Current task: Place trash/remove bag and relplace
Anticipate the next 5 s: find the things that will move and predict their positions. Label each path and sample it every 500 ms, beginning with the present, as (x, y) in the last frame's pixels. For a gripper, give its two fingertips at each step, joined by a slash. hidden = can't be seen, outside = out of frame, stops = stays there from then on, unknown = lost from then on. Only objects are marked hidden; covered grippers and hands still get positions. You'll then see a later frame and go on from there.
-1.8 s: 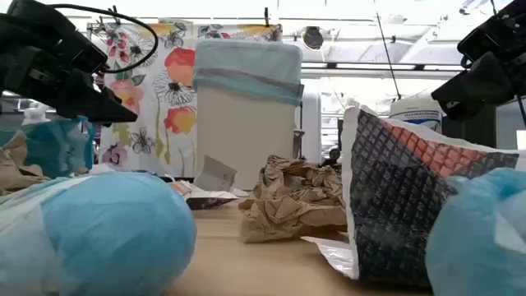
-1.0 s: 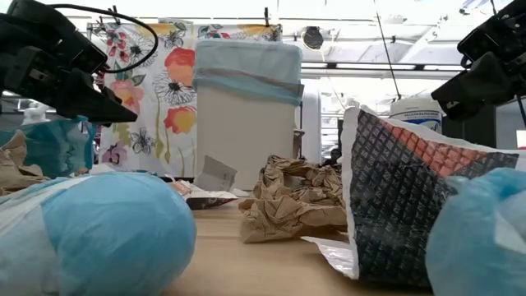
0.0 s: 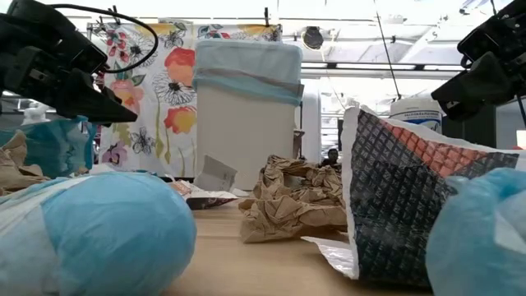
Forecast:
robot's left gripper: (134, 122)/(125, 118) (134, 122)/(125, 118) (134, 122)/(125, 118) (134, 122)/(125, 118) (134, 122)/(125, 118) (134, 122)/(125, 118) (137, 121)/(131, 113) (145, 122)/(144, 114) (144, 78)/(145, 72) (140, 97)/(145, 91) (103, 112)/(109, 109)

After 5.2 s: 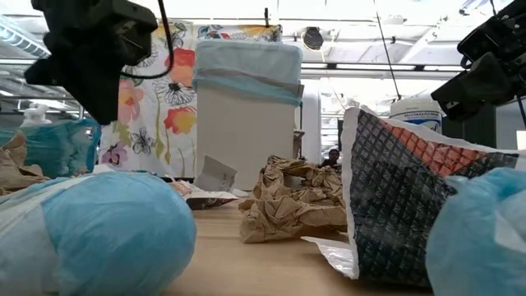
small brown paper ball: (94, 187) (94, 187) (94, 187) (94, 187) (100, 145) (124, 62) (178, 18) hidden hidden hidden hidden
robot's left gripper: (108, 125)/(114, 122) (120, 137)/(136, 131) (97, 175)/(114, 175) (108, 200)/(122, 203) (116, 166)/(117, 166) (138, 85)/(139, 85) (197, 19)/(198, 18) (238, 42)/(238, 41) (248, 46)/(252, 44) (231, 34)/(236, 32) (189, 10)/(196, 3)

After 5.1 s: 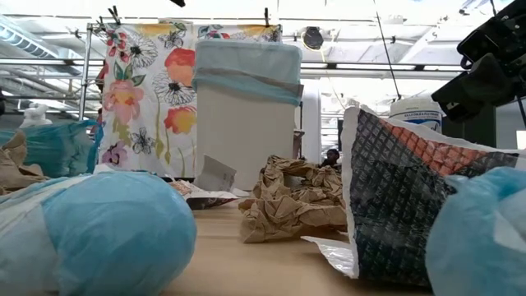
brown paper scrap: hidden hidden hidden hidden (138, 170) (137, 84) (172, 45) (216, 24) hidden hidden hidden
grey plastic wrapper: (215, 176) (215, 176) (215, 176) (219, 177) (225, 179) stops
robot's left gripper: (185, 6)/outside (159, 40)/(168, 32) (160, 126)/(169, 119) (169, 182)/(177, 180) (152, 193)/(153, 193) (142, 83)/(142, 83) (174, 21)/(174, 20) (228, 20)/(228, 20) (242, 38)/(247, 32) (223, 36)/(227, 29) (186, 7)/outside

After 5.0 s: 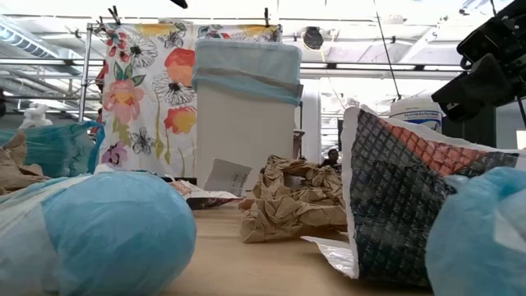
white tissue wad: hidden hidden hidden hidden hidden hidden (140, 37) (196, 27) hidden hidden hidden
large crumpled brown paper: (10, 168) (10, 168) (10, 168) (10, 168) (17, 164) (27, 161) stops
robot's left gripper: (186, 7)/outside (140, 3)/outside (72, 57)/(86, 49) (42, 132)/(58, 129) (23, 213)/(39, 211) (74, 122)/(74, 122) (145, 43)/(145, 43) (199, 26)/(199, 26) (237, 32)/(239, 30) (225, 31)/(229, 26) outside

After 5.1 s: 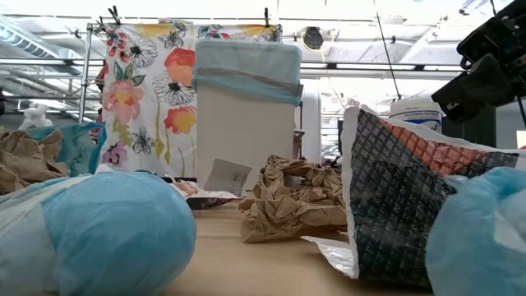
grey plastic wrapper: (226, 179) (226, 179) (226, 179) (226, 179) (226, 179) (227, 179) (227, 171) (227, 156) (261, 45) (265, 22) (256, 43)
robot's left gripper: outside outside (244, 55)/(247, 45) (238, 119)/(239, 115) (227, 163)/(227, 161) (228, 170)/(228, 170) (226, 169)/(226, 169) (229, 129)/(229, 129) (261, 12)/(261, 12) (259, 7)/(259, 7) (244, 29)/(248, 25)

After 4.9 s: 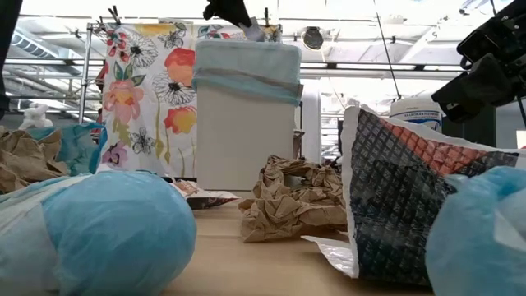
robot's left gripper: (246, 27)/(249, 24) (231, 39)/(235, 35) (231, 37)/(237, 33) (225, 19)/(235, 12) outside outside (252, 55)/(259, 50) (259, 134)/(264, 133) (240, 167)/(245, 164) (151, 156)/(148, 152) (98, 152)/(91, 146)
robot's right gripper: (434, 98)/(433, 99) (434, 98)/(433, 99) (434, 98)/(433, 99) (434, 98)/(433, 99) (434, 98)/(433, 99) (434, 98)/(433, 99) (433, 96)/(432, 96) (433, 97)/(432, 97) (416, 66)/(415, 67) (390, 44)/(389, 45) (327, 30)/(327, 31)

